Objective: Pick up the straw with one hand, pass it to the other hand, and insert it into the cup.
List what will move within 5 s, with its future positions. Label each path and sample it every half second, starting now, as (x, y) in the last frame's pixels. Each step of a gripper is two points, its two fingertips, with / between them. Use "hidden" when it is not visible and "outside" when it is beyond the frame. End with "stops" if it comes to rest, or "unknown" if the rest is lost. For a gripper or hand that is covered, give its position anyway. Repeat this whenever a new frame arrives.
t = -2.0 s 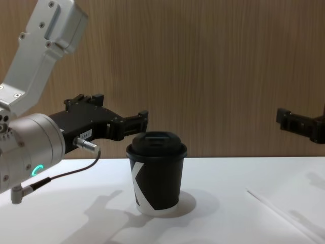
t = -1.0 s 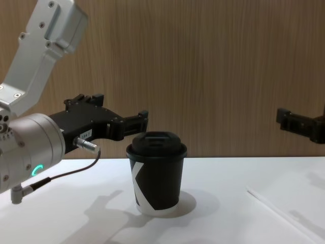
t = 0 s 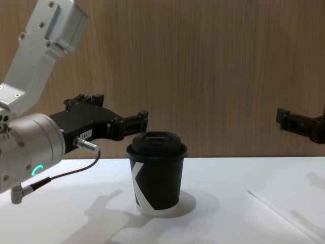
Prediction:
right gripper: (281, 116)/(324, 112) (284, 115)/(324, 112) (293, 119)/(324, 117) (288, 128)/(324, 125) (282, 155)/(324, 149) (283, 184)/(324, 176) (280, 201)/(324, 193) (278, 210)/(324, 201) (284, 218)/(324, 208) (286, 225)/(324, 214) (286, 232)/(324, 221)

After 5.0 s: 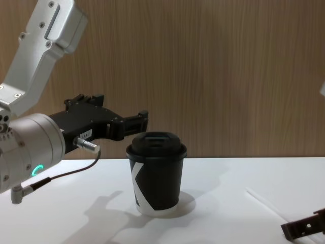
white wrapped straw: (286, 218) (287, 219) (287, 218) (287, 217) (285, 215) (284, 213) (292, 189) (298, 144) (293, 96) (286, 48) (276, 19)
left gripper: (144, 118)/(100, 101) (144, 118)/(100, 101) (144, 118)/(100, 101) (144, 118)/(100, 101) (144, 118)/(100, 101) (144, 118)/(100, 101) (144, 118)/(100, 101) (145, 117)/(100, 99) (154, 103)/(111, 88) (165, 85)/(123, 75) (174, 67)/(134, 63)
right gripper: (286, 232)/(324, 221) (288, 231)/(324, 221) (291, 229)/(324, 220) (297, 228)/(322, 222) (306, 227)/(316, 224) (309, 225)/(313, 224) (316, 200)/(320, 199) (320, 156)/(324, 155) (309, 104)/(312, 104) (294, 50)/(297, 51) (280, 17)/(282, 18)

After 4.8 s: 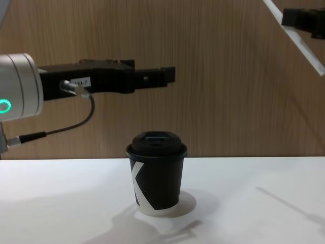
white wrapped straw: (281, 19) (268, 20) (256, 29) (246, 43) (234, 52) (222, 57) (219, 60) (218, 62) (218, 63) (201, 67) (193, 68)
left gripper: (172, 75)/(131, 67) (177, 54)/(139, 56) (183, 38)/(148, 50) (191, 27)/(158, 47) (200, 17)/(167, 42) (208, 7)/(175, 36) (213, 4)/(179, 34) (211, 6)/(185, 31) (201, 10)/(190, 22) (192, 15)/(189, 19) (187, 17)/(184, 21)
right gripper: (285, 17)/(288, 19) (271, 16)/(273, 18) (258, 24)/(260, 26) (247, 37)/(249, 39) (234, 45)/(236, 47) (221, 49)/(223, 52) (216, 52)/(218, 54) (215, 52)/(217, 55) (215, 53)/(217, 55) (207, 52)/(222, 56) (195, 53)/(225, 58)

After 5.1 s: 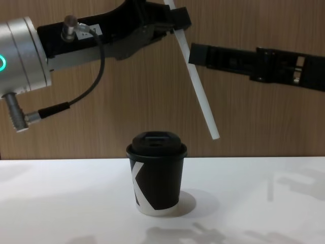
white wrapped straw: (192, 68) (176, 43) (157, 27) (149, 27) (143, 39) (138, 48) (144, 51) (149, 57) (149, 63) (149, 69) (151, 73)
left gripper: (186, 17)/(183, 21) (172, 0)/(170, 0) (155, 0)/(153, 0) (148, 0)/(146, 0) (145, 5)/(143, 6) (143, 15)/(141, 16) (149, 19)/(147, 20) (154, 25)/(152, 26) (155, 34)/(153, 35) (156, 43)/(154, 43) (158, 46)/(155, 47)
right gripper: (193, 54)/(226, 59) (192, 67)/(227, 67) (197, 79)/(232, 77) (200, 89)/(235, 87) (200, 96)/(235, 94) (199, 102)/(234, 99) (204, 105)/(238, 103) (213, 108)/(246, 106) (216, 109)/(250, 106) (220, 110)/(253, 106) (218, 113)/(252, 108)

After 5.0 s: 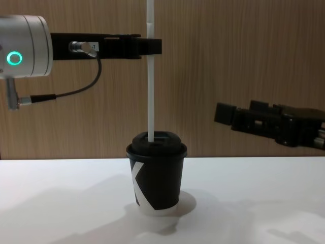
white wrapped straw: (151, 73) (152, 71) (152, 71) (154, 74) (155, 78) (159, 90) (168, 107) (177, 123) (178, 127) stops
black lidded paper cup: (156, 173) (156, 173) (156, 173) (156, 173) (156, 173) (159, 172) (163, 171) (167, 170) stops
left gripper: (158, 46)/(155, 47) (158, 44)/(156, 45) (159, 44)/(157, 45) (161, 48)/(158, 49) (162, 53)/(159, 53) (170, 65)/(162, 64) (184, 81)/(166, 80) (198, 97)/(170, 95) (202, 77)/(168, 77) (202, 49)/(164, 50) (203, 20)/(160, 23)
right gripper: (218, 113)/(252, 108) (218, 114)/(252, 109) (217, 115)/(252, 110) (218, 117)/(252, 112) (219, 118)/(252, 114) (220, 120)/(253, 116) (220, 121)/(253, 117) (220, 123)/(253, 118) (217, 124)/(250, 119) (213, 125)/(246, 119) (209, 126)/(241, 120)

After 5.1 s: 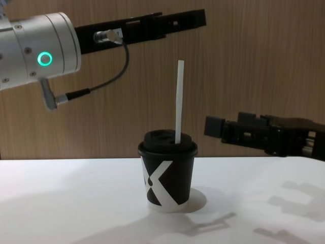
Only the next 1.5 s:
left gripper: (202, 17)/(159, 20) (201, 11)/(157, 14) (201, 9)/(157, 12) (201, 8)/(156, 11)

